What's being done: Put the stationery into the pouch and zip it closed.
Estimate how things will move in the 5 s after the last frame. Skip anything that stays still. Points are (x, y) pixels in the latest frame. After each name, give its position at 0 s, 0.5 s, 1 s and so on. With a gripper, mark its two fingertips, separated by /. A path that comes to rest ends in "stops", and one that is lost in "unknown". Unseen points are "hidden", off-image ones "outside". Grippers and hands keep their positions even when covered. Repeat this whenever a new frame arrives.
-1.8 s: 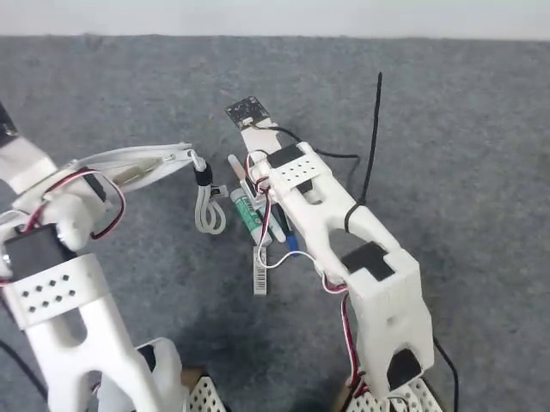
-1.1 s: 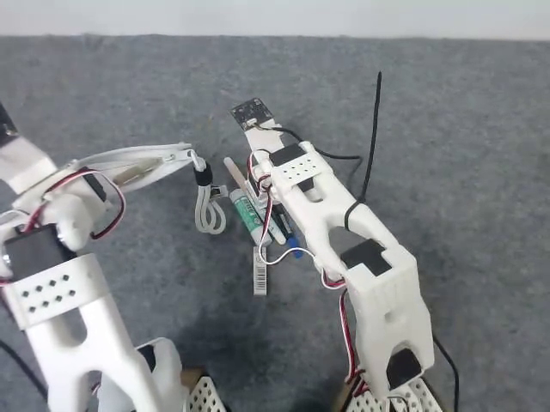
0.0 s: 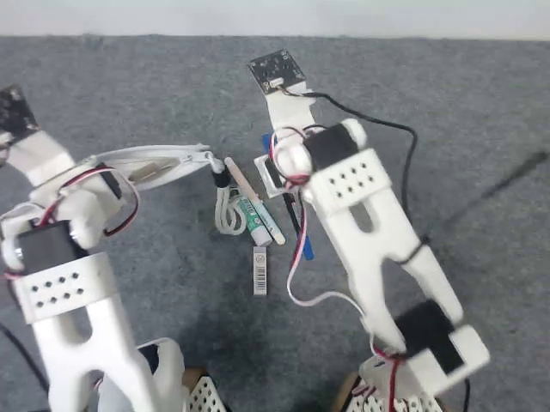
translucent white zipper pouch: (151, 168) (163, 168) (176, 168) (183, 167) (183, 167) (183, 167) (180, 163) (182, 168) stops
blue and black marker: (288, 197) (274, 195) (259, 193) (251, 179) (251, 147) (223, 121) (202, 135) (189, 167) (190, 171) (187, 171) (185, 169)
left gripper: (106, 179)/(109, 176) (115, 176)/(119, 173) (125, 173)/(129, 171) (131, 172)/(135, 169) stops
right gripper: (273, 173)/(284, 168) (263, 172)/(276, 168) (252, 170)/(268, 167) (245, 160)/(265, 156) (243, 136)/(269, 130) (215, 112)/(238, 106) (197, 126)/(216, 122) (182, 162)/(198, 156) (182, 175)/(199, 159) (187, 187)/(210, 157) (197, 191)/(222, 163)

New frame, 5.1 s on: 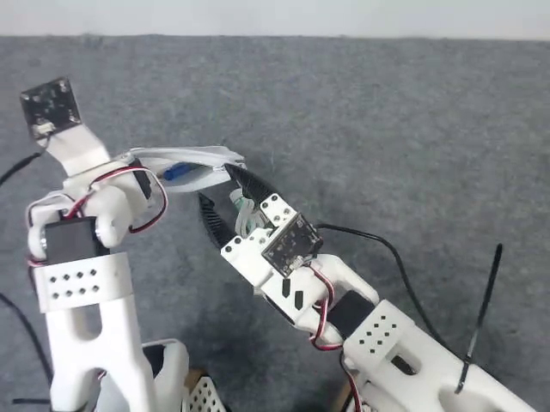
translucent white zipper pouch: (185, 169) (165, 169) (141, 169) (127, 169) (127, 169) (127, 168) (126, 168) (126, 168) (114, 168) stops
blue and black marker: (185, 169) (169, 170) (146, 173) (132, 174) (132, 174) (132, 174) (132, 174) (132, 174) (120, 174) stops
green and white glue stick: (251, 218) (251, 218) (251, 218) (252, 218) (253, 219) (255, 220) (258, 223) (261, 227) hidden (256, 233) (258, 235)
left gripper: (133, 173)/(137, 170) (117, 176)/(121, 173) (98, 183)/(102, 180) (87, 187)/(90, 184) (86, 187)/(90, 184) (86, 187)/(90, 184) (86, 187)/(89, 184) (86, 187)/(89, 184) (77, 190)/(81, 186) stops
right gripper: (198, 192)/(224, 164) (219, 185)/(245, 161) (231, 179)/(257, 162) (238, 182)/(264, 169) (239, 196)/(264, 183) (240, 211)/(263, 197) (242, 217)/(265, 204) (241, 216)/(265, 202) (235, 227)/(259, 213) (238, 227)/(257, 215) (241, 228)/(257, 217)

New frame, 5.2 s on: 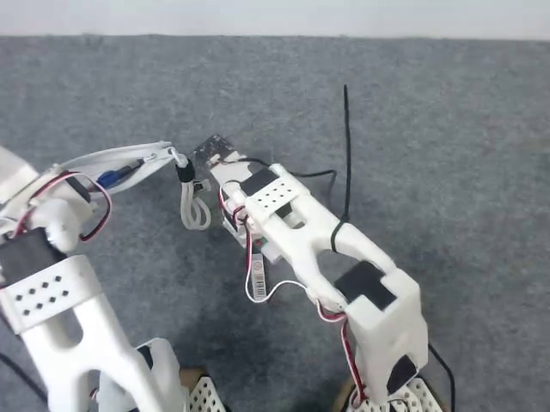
translucent white zipper pouch: (114, 168) (143, 167) (154, 167) (165, 168) (174, 169) stops
blue and black marker: (120, 174) (144, 169) (155, 169) (165, 170) (173, 170) (173, 170) (173, 170) (172, 171) (168, 173) (162, 173) (157, 173)
green and white glue stick: (259, 236) (269, 218) (261, 202) (253, 187) (244, 168) (223, 149) (201, 147) (191, 148) (181, 161) (178, 170) (176, 175)
left gripper: (77, 190)/(81, 186) (101, 180)/(104, 177) (110, 177)/(114, 174) (120, 175)/(124, 172) (128, 173)/(132, 170) stops
right gripper: (242, 228)/(258, 218) (250, 207)/(267, 197) (244, 196)/(264, 186) (238, 186)/(261, 176) (230, 172)/(256, 161) (208, 154)/(237, 142) (187, 152)/(214, 139) (177, 153)/(203, 140) (171, 166)/(192, 150) (173, 177)/(194, 154) (183, 186)/(203, 161)

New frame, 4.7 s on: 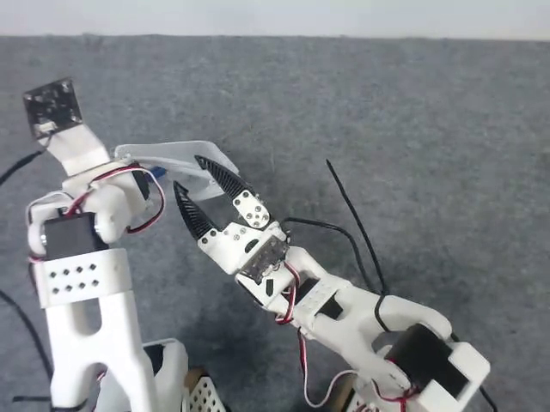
translucent white zipper pouch: (177, 170) (176, 172) (169, 169) (125, 173) (119, 174) (114, 175) stops
blue and black marker: (159, 173) (156, 173) (147, 173) (109, 183) (103, 184) (97, 185) stops
green and white glue stick: (176, 174) (176, 176) (175, 170) (139, 173) (133, 173) (127, 174) stops
pastel pink and blue pen: hidden hidden (253, 204) (253, 204) (253, 204) (253, 204) (260, 205) (277, 208) (294, 211) (297, 214) (294, 221)
left gripper: (132, 172)/(136, 169) (131, 173)/(135, 170) (119, 175)/(123, 173) (84, 187)/(88, 184) (80, 188)/(83, 185) (75, 189)/(78, 186) stops
right gripper: (174, 181)/(195, 155) (188, 189)/(208, 165) (229, 184)/(253, 169) (244, 178)/(269, 166) (246, 192)/(271, 179) (249, 206)/(273, 191) (255, 214)/(278, 199) (267, 211)/(288, 198) (279, 209)/(298, 197) (273, 204)/(294, 192) (271, 206)/(288, 196)

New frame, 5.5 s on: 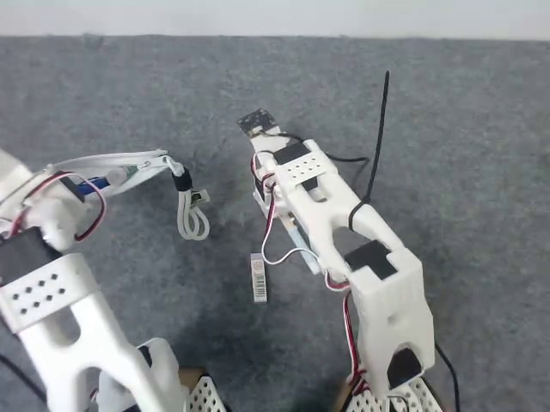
translucent white zipper pouch: (111, 176) (111, 176) (143, 168) (164, 166) (167, 166) (168, 166) (182, 166) (193, 167) (203, 169) stops
blue and black marker: (94, 185) (94, 185) (122, 173) (146, 168) (149, 167) (149, 167) (158, 165) (170, 165) (182, 166) stops
green and white glue stick: (124, 174) (124, 174) (157, 167) (181, 165) (184, 165) (184, 165) (193, 167) (203, 168) (213, 168) hidden hidden
pastel pink and blue pen: (290, 229) (295, 225) (280, 221) (256, 225) (242, 217) (240, 204) (259, 201) (256, 196) (244, 189) (235, 177) (226, 165)
left gripper: (72, 190)/(76, 186) (72, 190)/(76, 186) (101, 179)/(105, 175) (119, 172)/(123, 169) (121, 171)/(125, 168) (121, 171)/(125, 168) (133, 169)/(138, 166) (145, 168)/(149, 166) (155, 168)/(160, 166) stops
right gripper: (271, 210)/(281, 203) (276, 204)/(286, 198) (265, 205)/(276, 199) (238, 207)/(253, 200) (227, 197)/(244, 190) (229, 188)/(248, 182) (252, 195)/(277, 186) (249, 193)/(276, 183) (234, 186)/(262, 176) (223, 176)/(249, 166) (212, 165)/(237, 155)

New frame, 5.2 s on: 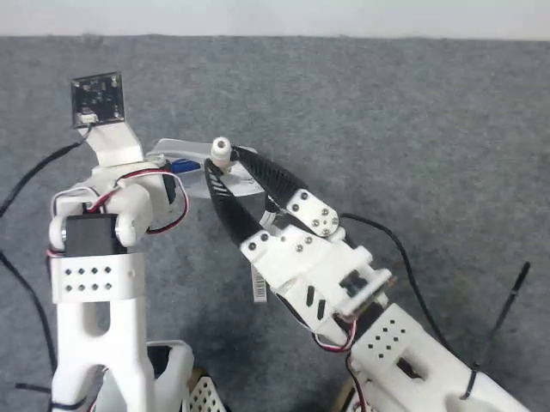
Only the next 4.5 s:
translucent white zipper pouch: (206, 169) (203, 170) (204, 170) (197, 166) (181, 169) (153, 170) (139, 169) stops
blue and black marker: (184, 167) (178, 167) (173, 168) hidden (150, 169) (134, 173) (125, 173) stops
green and white glue stick: hidden hidden hidden hidden hidden (161, 171) (150, 171) stops
pastel pink and blue pen: (223, 160) (201, 164) (208, 185) (208, 186) (203, 179) (175, 173) (162, 171) stops
left gripper: (158, 168)/(162, 167) (152, 169)/(156, 167) (152, 169)/(156, 167) (152, 171)/(156, 169) (136, 173)/(140, 171) (107, 179)/(110, 176) (98, 179)/(101, 176) stops
right gripper: (208, 161)/(232, 150) (188, 166)/(203, 154) (194, 202)/(204, 183) (201, 209)/(211, 181) (211, 211)/(228, 184) (242, 200)/(251, 190) (243, 216)/(258, 205) (248, 251)/(266, 238) (249, 275)/(270, 262) (252, 277)/(268, 267)

